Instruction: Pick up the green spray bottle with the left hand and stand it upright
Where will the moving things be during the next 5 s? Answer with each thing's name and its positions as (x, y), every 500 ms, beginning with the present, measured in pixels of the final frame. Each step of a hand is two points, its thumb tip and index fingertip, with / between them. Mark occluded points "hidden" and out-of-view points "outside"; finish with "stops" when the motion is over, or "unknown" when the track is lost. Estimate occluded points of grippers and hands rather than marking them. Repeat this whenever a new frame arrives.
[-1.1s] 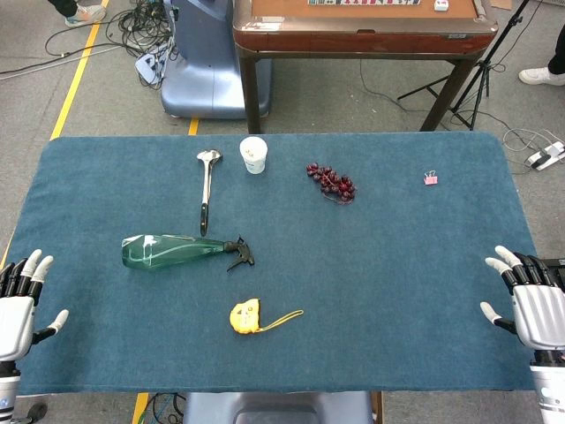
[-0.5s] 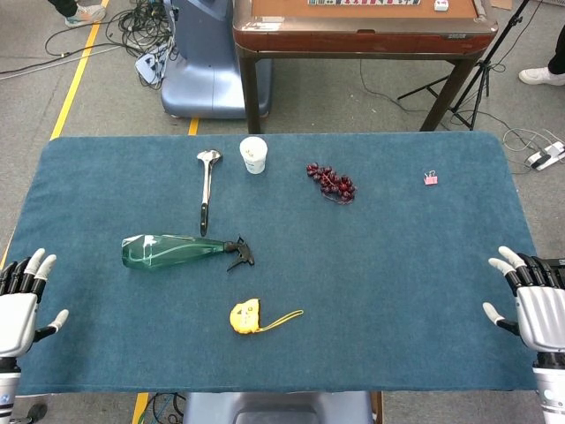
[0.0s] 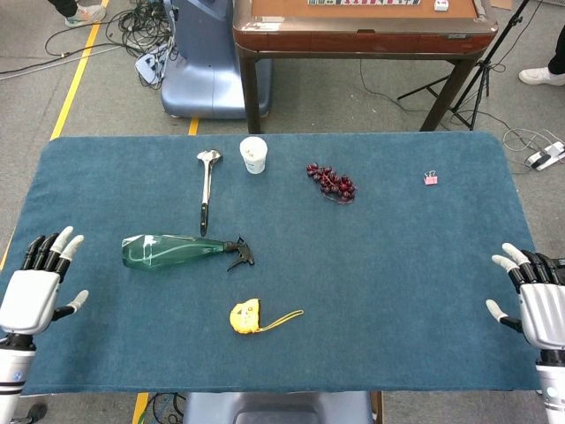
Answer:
green spray bottle: (179, 252) (179, 252) (179, 252) (179, 252) (177, 249) (173, 245) (167, 243) (165, 242) (165, 241) (166, 238) (177, 235)
left robot hand: (87, 292)/(82, 237) (122, 275)/(131, 221) (154, 267)/(167, 218) (179, 269)/(194, 223) (182, 266)/(196, 223) (170, 258)/(184, 218) (177, 256)/(190, 220) (185, 254)/(196, 223) (186, 253)/(195, 223) (187, 251)/(197, 222) (188, 249)/(197, 217)
right robot hand: (488, 301)/(493, 257) (478, 292)/(478, 248) (472, 287)/(470, 242) (473, 287)/(471, 242) (474, 289)/(473, 244) (476, 290)/(475, 244) (477, 291)/(477, 246) (482, 294)/(482, 249) stops

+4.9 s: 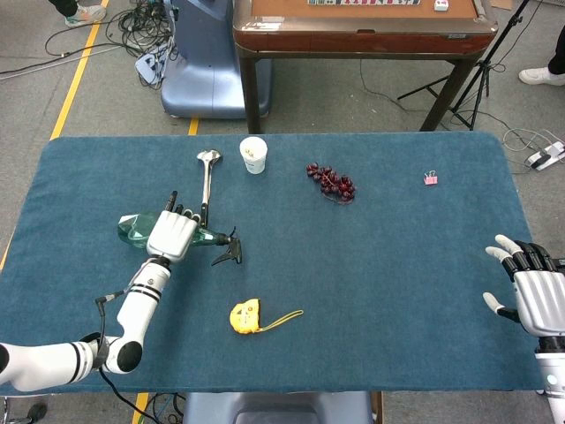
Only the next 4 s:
green spray bottle: (173, 234) (189, 238) (200, 239) (191, 229) (188, 226) (185, 223) (173, 230) stops
left robot hand: (187, 248)/(199, 216) (190, 252)/(194, 219) (196, 247)/(196, 214) (187, 237)/(178, 203) (183, 234)/(172, 201) (178, 231)/(166, 190) (176, 233)/(160, 182) (171, 237)/(156, 185) (146, 242)/(132, 191)

